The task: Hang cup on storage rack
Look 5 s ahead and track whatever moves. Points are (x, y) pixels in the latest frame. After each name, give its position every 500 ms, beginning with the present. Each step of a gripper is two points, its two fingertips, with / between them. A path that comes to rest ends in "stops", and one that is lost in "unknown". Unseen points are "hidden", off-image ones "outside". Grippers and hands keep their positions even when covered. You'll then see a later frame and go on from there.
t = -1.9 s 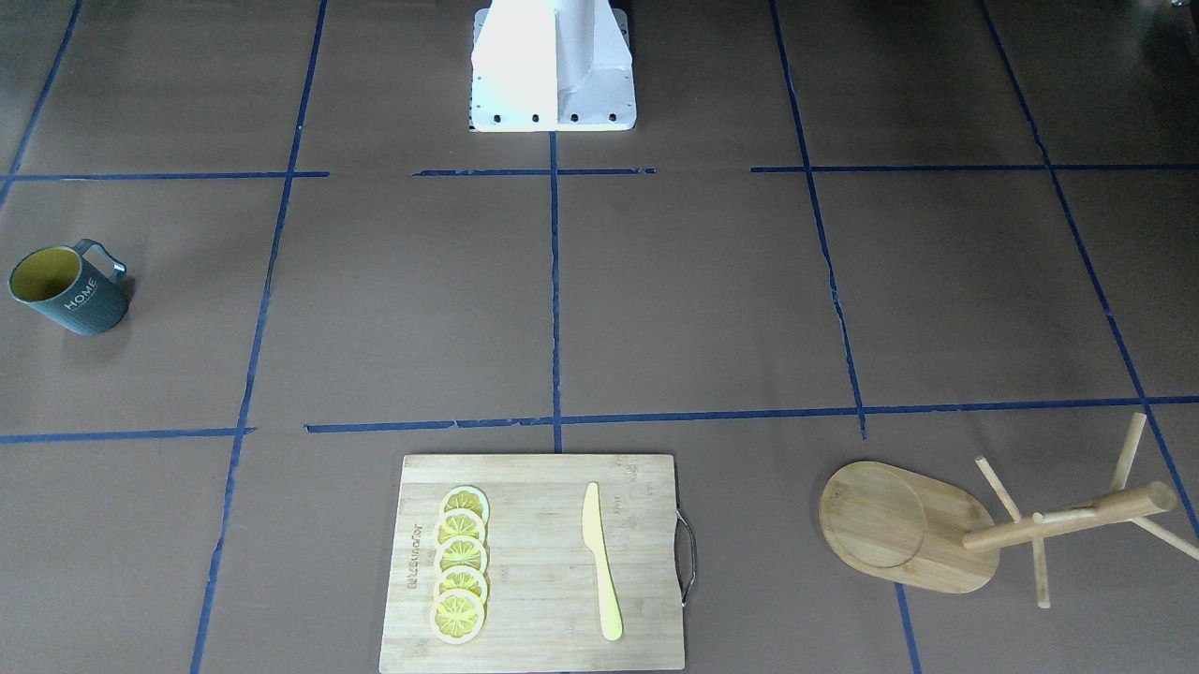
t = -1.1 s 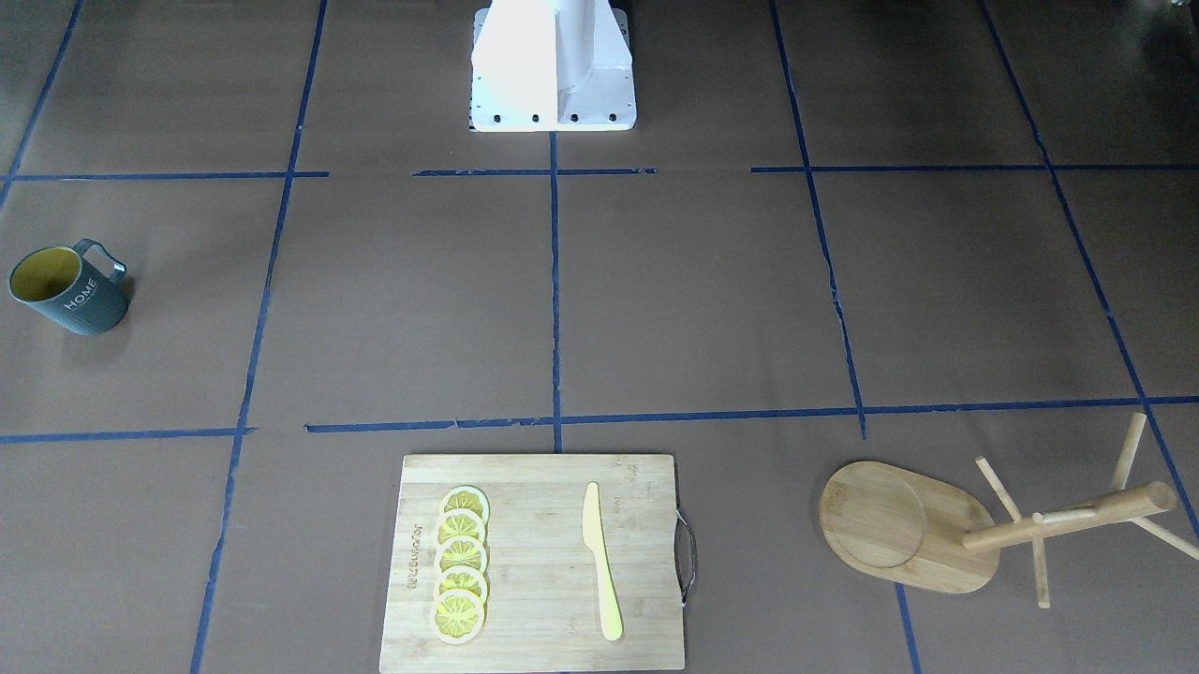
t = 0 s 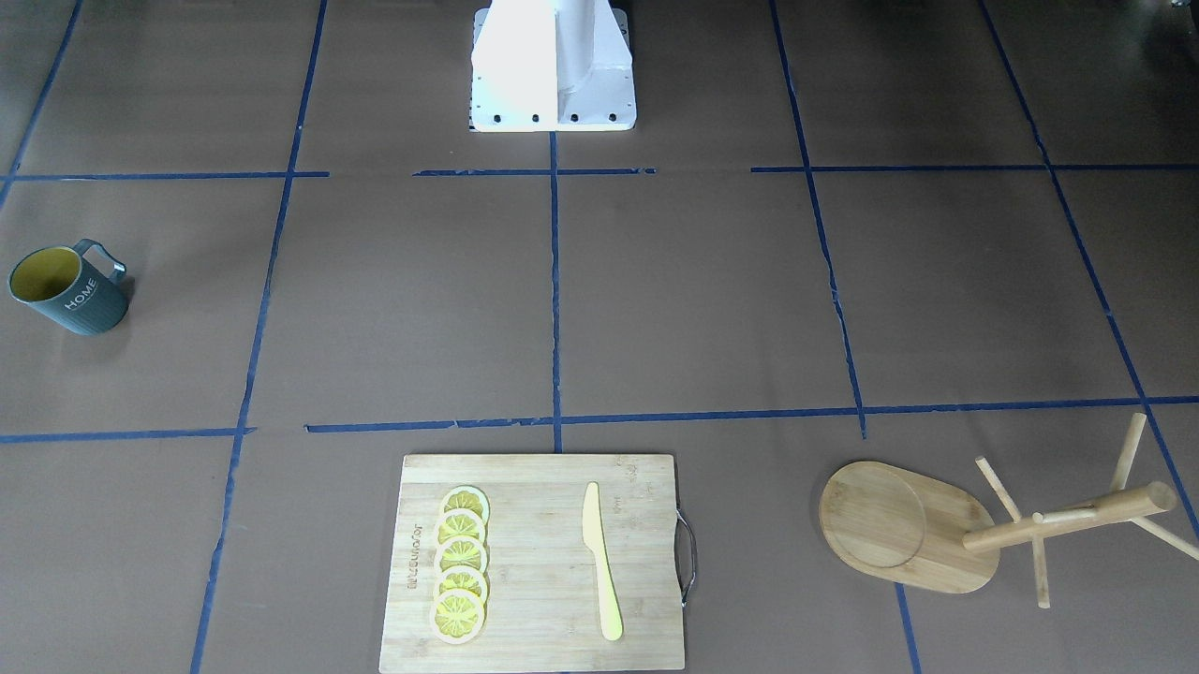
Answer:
blue mug: (71, 288) (71, 288) (71, 288) (72, 289) (74, 289) (77, 290) (162, 290) (261, 290) (360, 290) (447, 297) (533, 303)
robot's right gripper: outside outside (26, 281)/outside (57, 287)/outside (60, 291)/(2, 293) (45, 294)/(39, 294) (45, 283)/(42, 283) (121, 301)/(118, 301) (328, 285)/(324, 285) (461, 281)/(458, 280) (531, 286)/(528, 285)

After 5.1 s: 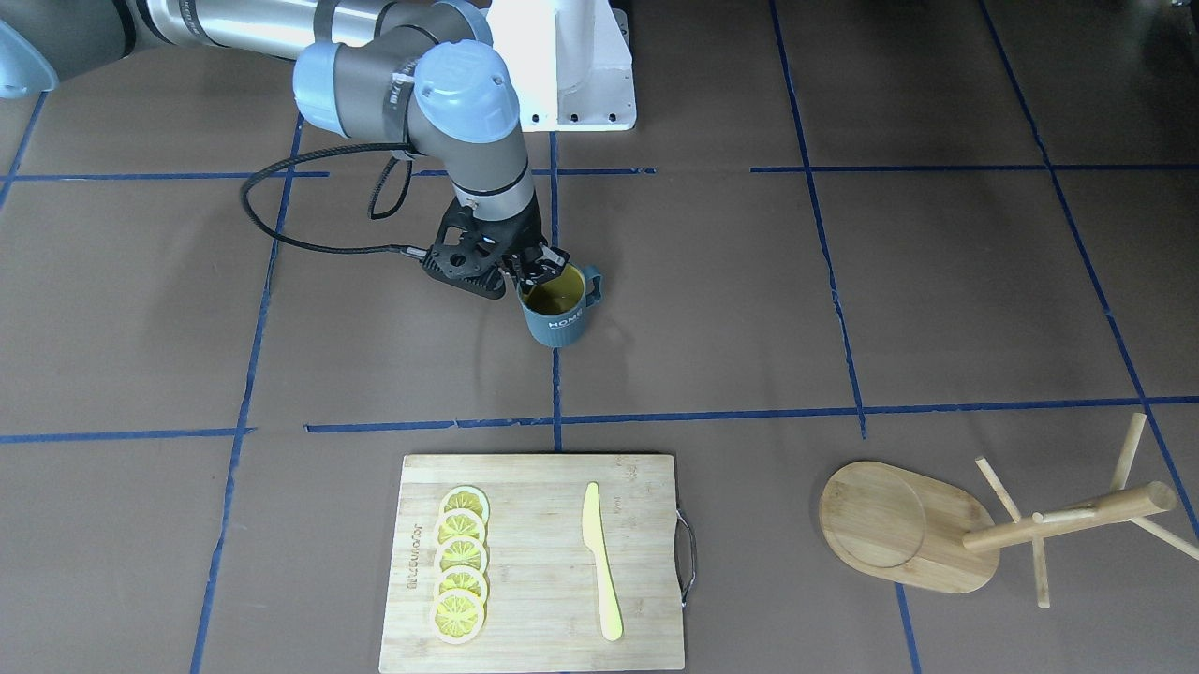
robot's left gripper: outside outside outside outside (1171, 272)/(1096, 256) (974, 273)/(909, 254) (833, 293)/(769, 262) (718, 294)/(666, 245) (648, 290)/(609, 234) (619, 285)/(583, 234) (614, 299)/(577, 251)
robot's right gripper: (538, 284)/(535, 283) (538, 279)/(535, 277) (536, 280)/(525, 274) (553, 273)/(502, 248) (548, 264)/(489, 236) (489, 276)/(426, 252) (380, 287)/(305, 274) (248, 295)/(159, 297) (115, 299)/(16, 313) (59, 298)/outside (47, 296)/outside

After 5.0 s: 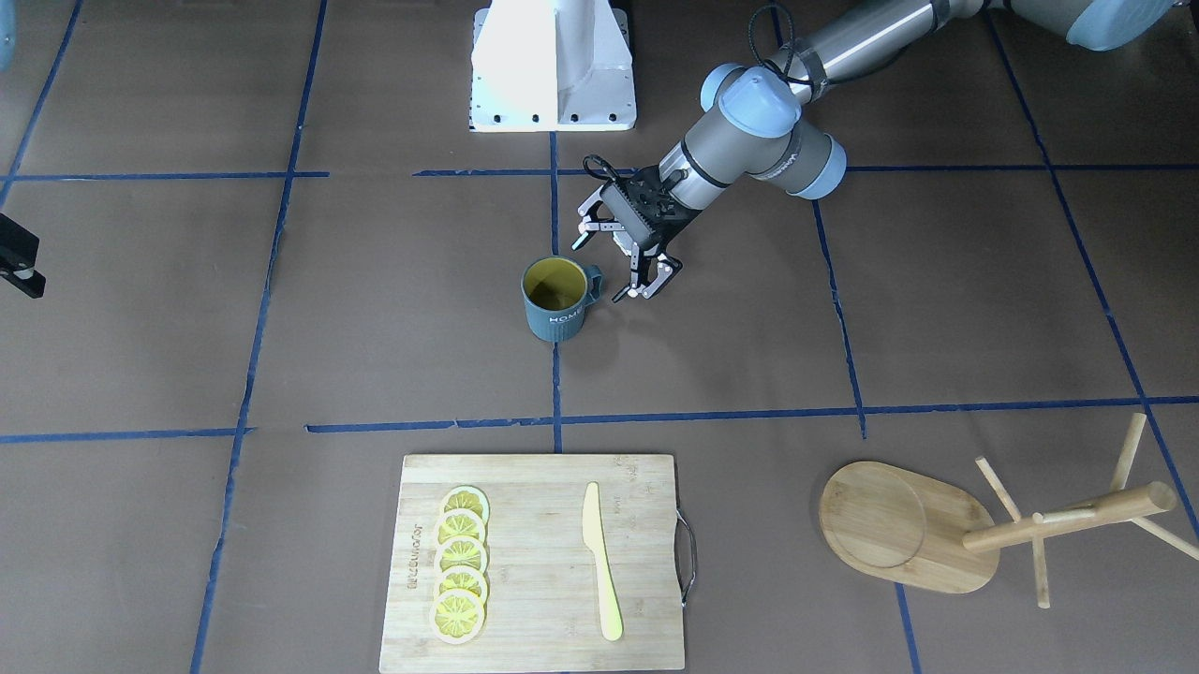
blue mug: (558, 300) (557, 299) (556, 298) (554, 285) (607, 326) (661, 358) (718, 377) (776, 397) (847, 423) (918, 449) (971, 473)
robot's left gripper: (614, 299)/(577, 251) (604, 306)/(573, 267) (584, 289)/(575, 278) (574, 275)/(564, 263) (602, 300)/(589, 290) (656, 332)/(643, 324) (703, 344)/(695, 339) (758, 363)/(761, 360) (846, 385)/(861, 380) (906, 409)/(924, 405) (910, 429)/(927, 425)
robot's right gripper: (47, 296)/outside (42, 297)/outside (41, 297)/outside (12, 298)/outside outside outside outside stops

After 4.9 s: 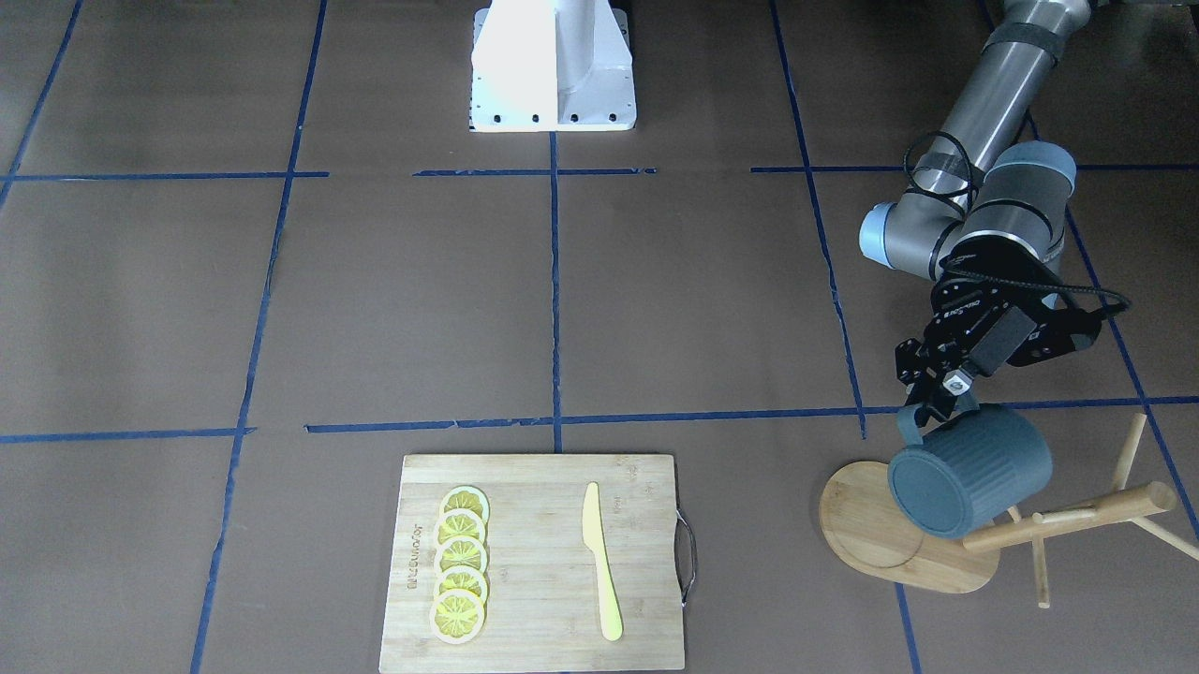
blue mug: (969, 468) (978, 484) (988, 499) (998, 515) (1004, 529) (1013, 542) (1032, 547) (1043, 545) (1051, 539) (1049, 534) (1047, 529)
robot's left gripper: (912, 420)/(929, 415) (905, 446)/(922, 443) (924, 461)/(940, 458) (938, 471)/(955, 469) (928, 489)/(945, 487) (949, 500)/(967, 498) (970, 508)/(988, 507) (983, 508)/(1002, 506) (994, 499)/(1014, 498) (994, 494)/(1014, 494) (996, 489)/(1017, 489)

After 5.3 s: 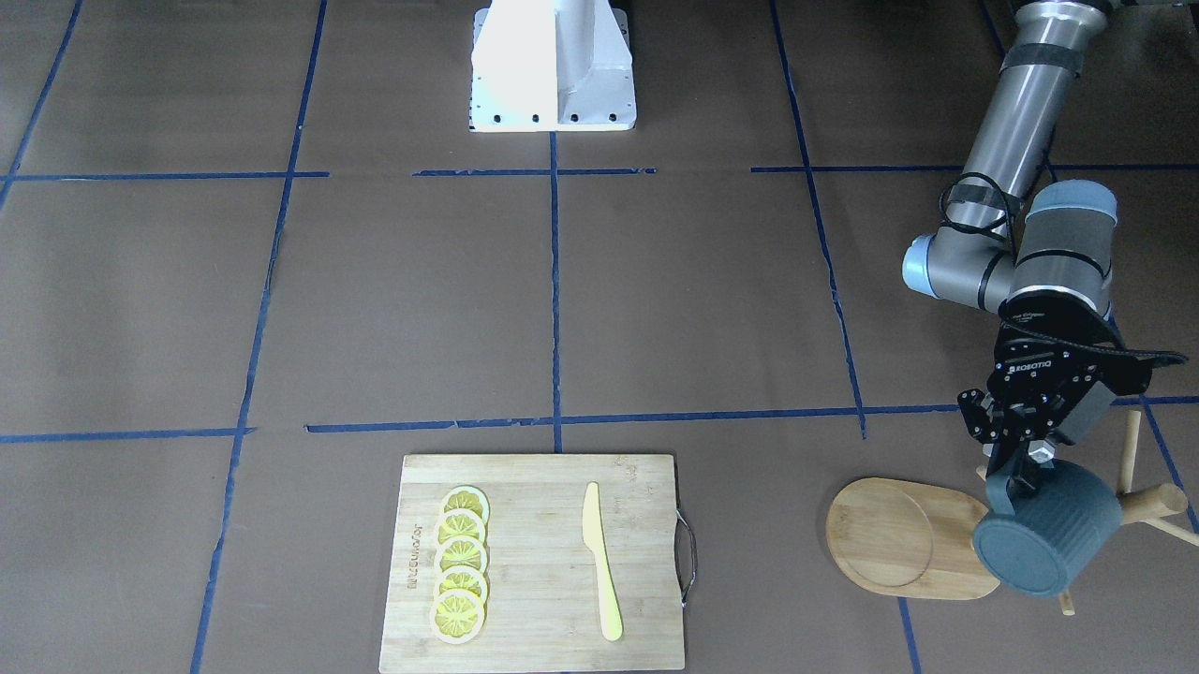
robot's left gripper: (999, 486)/(1020, 486) (999, 485)/(1022, 485) (991, 480)/(1038, 481) (988, 477)/(1044, 478) (989, 431)/(1086, 426) (1018, 361)/(1117, 352) (1162, 335)/outside outside outside outside outside

